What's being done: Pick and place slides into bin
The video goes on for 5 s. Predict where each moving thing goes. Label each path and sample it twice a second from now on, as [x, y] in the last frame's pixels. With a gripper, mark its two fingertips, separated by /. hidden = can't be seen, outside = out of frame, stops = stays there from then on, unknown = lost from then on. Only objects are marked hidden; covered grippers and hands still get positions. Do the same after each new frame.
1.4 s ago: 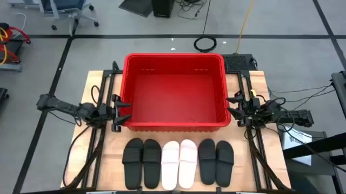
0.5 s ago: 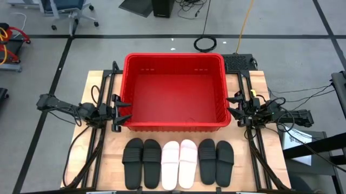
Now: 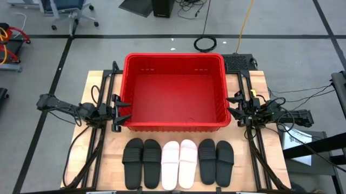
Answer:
robot's right gripper: [227, 108]/[226, 100] [227, 108]/[226, 100] [227, 108]/[226, 100] [227, 108]/[226, 100] [227, 108]/[226, 100] [227, 108]/[226, 100] [227, 108]/[226, 100] [227, 108]/[226, 100] [227, 108]/[226, 100] [227, 108]/[227, 99] [234, 101]/[234, 93]

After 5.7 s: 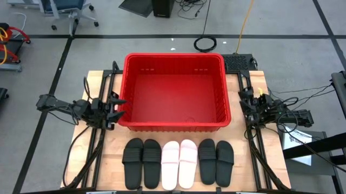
robot's left gripper: [126, 102]/[125, 112] [121, 101]/[118, 113] [114, 102]/[107, 117] [109, 115]/[100, 131] [111, 113]/[104, 129] [115, 110]/[109, 126] [119, 113]/[112, 128] [120, 114]/[113, 129] [119, 114]/[113, 129] [120, 112]/[115, 128] [122, 113]/[117, 128]
robot's right gripper: [242, 101]/[241, 93] [261, 109]/[256, 98] [273, 117]/[265, 105] [261, 154]/[251, 141] [243, 163]/[239, 147] [240, 178]/[241, 163] [242, 191]/[246, 176] [243, 187]/[247, 173] [260, 149]/[265, 133] [265, 164]/[264, 150] [214, 175]/[210, 164]

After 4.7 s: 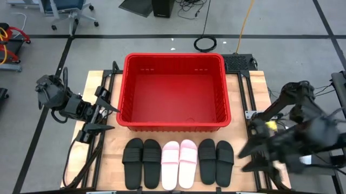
black slide sandal: [224, 163] [224, 163] [224, 163] [224, 163] [225, 163] [227, 162] [227, 162] [229, 162] [231, 164] [226, 174] [216, 182]
robot's right gripper: [242, 170]/[239, 158] [209, 176]/[205, 166] [208, 182]/[204, 173] [220, 177]/[219, 168] [227, 163]/[227, 155] [229, 155]/[229, 150] [229, 153]/[229, 153] [230, 152]/[230, 152] [233, 153]/[233, 153] [222, 166]/[222, 165] [202, 183]/[202, 182]

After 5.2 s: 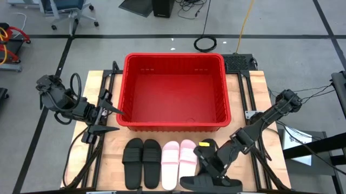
black slide sandal: [211, 184] [204, 163] [213, 122] [225, 77] [224, 55] [211, 61] [205, 65] [207, 76] [209, 82] [208, 84] [206, 86]
robot's left gripper: [125, 114]/[120, 129] [126, 115]/[121, 130] [127, 112]/[124, 126] [127, 111]/[124, 126] [125, 106]/[123, 121] [128, 105]/[128, 120] [131, 108]/[130, 122] [131, 108]/[130, 122] [131, 107]/[130, 122] [131, 104]/[131, 118] [131, 104]/[131, 118]
robot's right gripper: [196, 180]/[195, 180] [193, 154]/[193, 154] [209, 113]/[209, 112] [231, 52]/[231, 51] [235, 38]/[235, 37] [215, 48]/[215, 47] [208, 52]/[208, 51] [209, 65]/[210, 65] [211, 73]/[211, 73] [208, 74]/[208, 74] [207, 77]/[208, 77]

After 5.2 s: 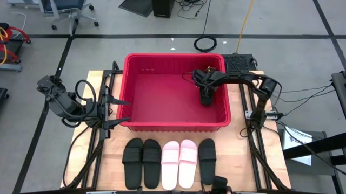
black slide sandal: [205, 87] [205, 87] [206, 90] [204, 93] [205, 90] [207, 92] [208, 91] [210, 91] [213, 92] stops
red plastic bin: [174, 92] [174, 92] [174, 92] [174, 92] [174, 92] [178, 93] stops
robot's right gripper: [207, 79]/[207, 79] [207, 80]/[207, 79] [206, 82]/[207, 78] [206, 83]/[207, 77] [207, 82]/[208, 76] [212, 85]/[214, 80] [211, 81]/[214, 76] [215, 83]/[218, 78] [216, 88]/[219, 83] [215, 86]/[217, 81] [209, 78]/[212, 73]

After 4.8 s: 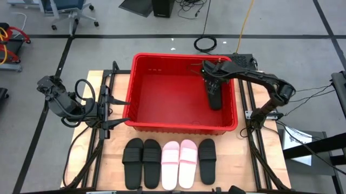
robot's left gripper: [131, 104]/[131, 118] [131, 105]/[131, 119] [129, 105]/[129, 119] [129, 104]/[129, 119] [133, 125]/[129, 139] [144, 158]/[138, 171] [144, 168]/[140, 182] [146, 167]/[141, 182] [150, 162]/[147, 176] stops
robot's right gripper: [213, 81]/[216, 76] [199, 76]/[202, 70] [196, 95]/[193, 87] [207, 139]/[200, 131] [217, 167]/[211, 158] [211, 173]/[208, 163] [196, 170]/[194, 161] [194, 171]/[193, 162] [202, 177]/[201, 169] [205, 166]/[204, 159] [206, 158]/[206, 152]

